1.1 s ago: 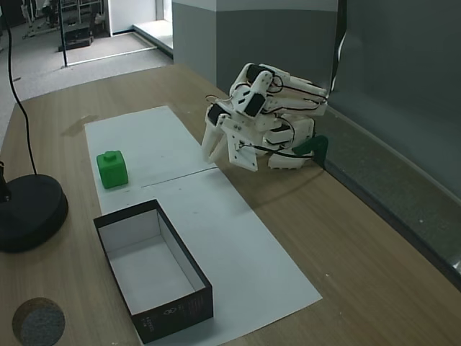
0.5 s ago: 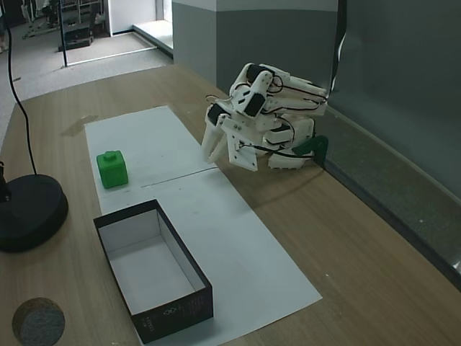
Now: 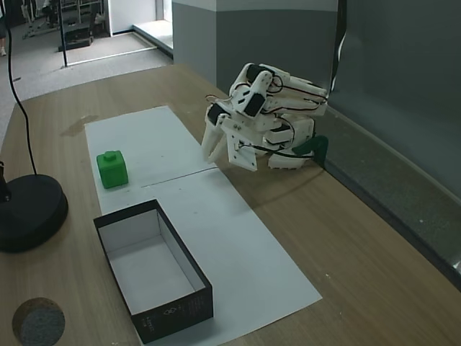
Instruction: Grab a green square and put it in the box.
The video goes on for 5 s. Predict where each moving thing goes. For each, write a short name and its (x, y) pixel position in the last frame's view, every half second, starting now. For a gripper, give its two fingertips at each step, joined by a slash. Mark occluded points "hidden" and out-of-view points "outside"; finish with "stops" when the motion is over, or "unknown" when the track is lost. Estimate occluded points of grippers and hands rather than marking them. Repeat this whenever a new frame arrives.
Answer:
gripper: (206, 163)/(206, 163) (206, 163)/(206, 163) (206, 163)/(205, 163) (178, 116)/(178, 116) (177, 21)/(175, 3) (141, 1)/outside outside outside (135, 122)/(87, 117) (139, 154)/(91, 159) (133, 168)/(89, 173)

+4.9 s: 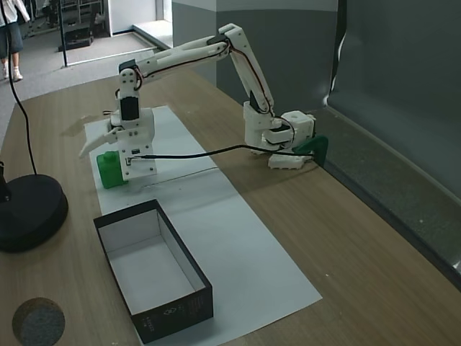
green cube block: (112, 170) (112, 142) (111, 113) (117, 134) (133, 228) (152, 259) (153, 262) stops
gripper: (136, 168)/(90, 173) (123, 175)/(105, 176) (114, 154)/(97, 154) (146, 143)/(127, 136) (153, 229)/(134, 236) (126, 170)/(92, 169) outside (225, 17)/(225, 16) (222, 50)/(222, 50) (185, 111)/(185, 111) (191, 164)/(190, 164)

